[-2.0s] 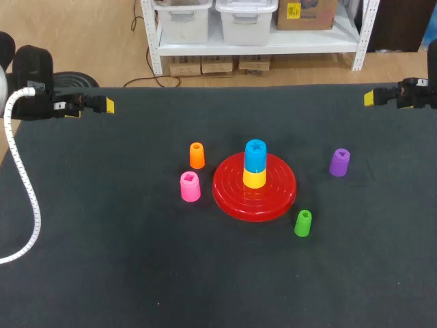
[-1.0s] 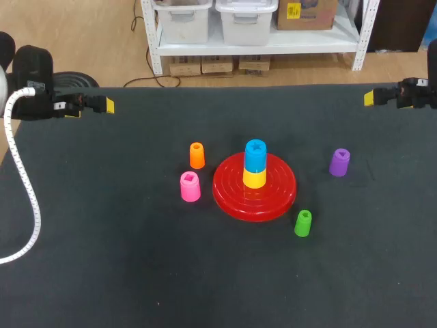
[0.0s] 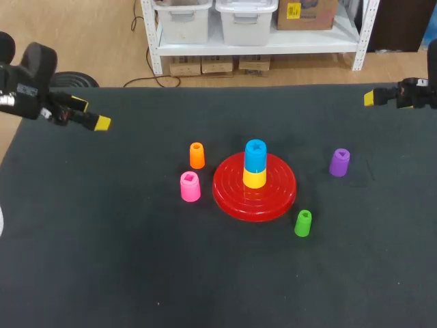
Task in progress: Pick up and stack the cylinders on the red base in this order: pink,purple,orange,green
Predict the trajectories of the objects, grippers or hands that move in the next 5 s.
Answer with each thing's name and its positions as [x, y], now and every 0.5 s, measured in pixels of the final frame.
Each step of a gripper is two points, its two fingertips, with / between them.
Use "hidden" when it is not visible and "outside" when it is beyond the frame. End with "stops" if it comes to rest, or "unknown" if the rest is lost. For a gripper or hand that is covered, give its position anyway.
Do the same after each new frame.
left gripper: [110, 124]/[87, 107] [93, 141]/[83, 106] [94, 153]/[92, 115] [91, 161]/[90, 124] [93, 167]/[91, 130] [94, 167]/[93, 129] [92, 164]/[94, 125] [90, 161]/[95, 122] stops
right gripper: [365, 100]/[399, 104] [365, 100]/[399, 104] [365, 100]/[399, 104] [365, 100]/[399, 104] [365, 100]/[399, 104] [365, 100]/[399, 104] [365, 100]/[399, 104] [365, 100]/[399, 104] [333, 106]/[363, 102] [293, 113]/[319, 99] [253, 121]/[274, 97]

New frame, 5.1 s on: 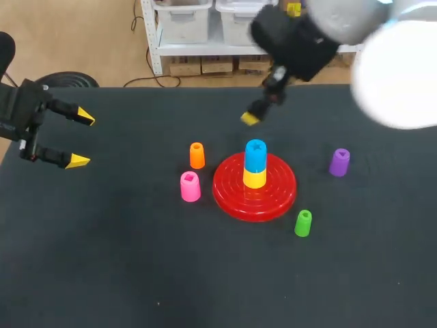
right gripper: [245, 122]/[266, 96] [220, 133]/[231, 103] [201, 152]/[206, 118] [193, 176]/[198, 141] [192, 188]/[196, 154] [192, 197]/[195, 163] [190, 201]/[193, 167] [189, 204]/[193, 169] [190, 203]/[193, 168] [190, 200]/[193, 171] [189, 195]/[192, 178]

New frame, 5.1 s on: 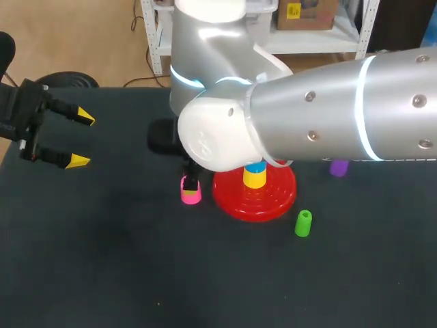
pink cylinder: [190, 190] [196, 161] [221, 130] [249, 128] [253, 132] [256, 135] [257, 136] [257, 137] [256, 139] [257, 142] [256, 144]
right gripper: [189, 194]/[192, 179] [193, 163]/[198, 150] [216, 132]/[225, 119] [244, 131]/[254, 118] [247, 134]/[258, 122] [250, 138]/[261, 125] [251, 138]/[262, 125] [251, 140]/[262, 127] [251, 143]/[261, 130] [251, 147]/[261, 134] [251, 151]/[261, 138]

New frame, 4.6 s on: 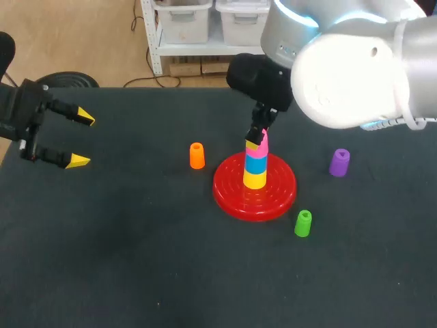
right gripper: [251, 148]/[262, 135] [251, 152]/[261, 139] [249, 147]/[258, 134] [246, 149]/[262, 130] [243, 151]/[265, 126] [255, 143]/[279, 116] [288, 153]/[316, 125] [323, 173]/[356, 145] [328, 170]/[358, 145] [333, 167]/[361, 144] [331, 168]/[358, 146]

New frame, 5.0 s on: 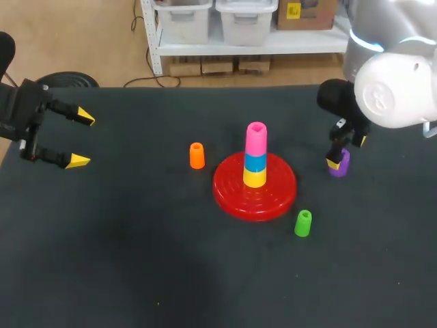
purple cylinder: [339, 163] [339, 163] [338, 162] [337, 162] [333, 157] [312, 133] [292, 109] [273, 92] [263, 102] [260, 112] [257, 116]
right gripper: [331, 168]/[358, 146] [329, 172]/[355, 150] [331, 170]/[352, 152] [333, 168]/[350, 154] [331, 161]/[343, 151] [311, 136]/[323, 124] [291, 111]/[303, 98] [273, 94]/[284, 79] [262, 104]/[272, 90] [260, 114]/[268, 99] [258, 118]/[265, 103]

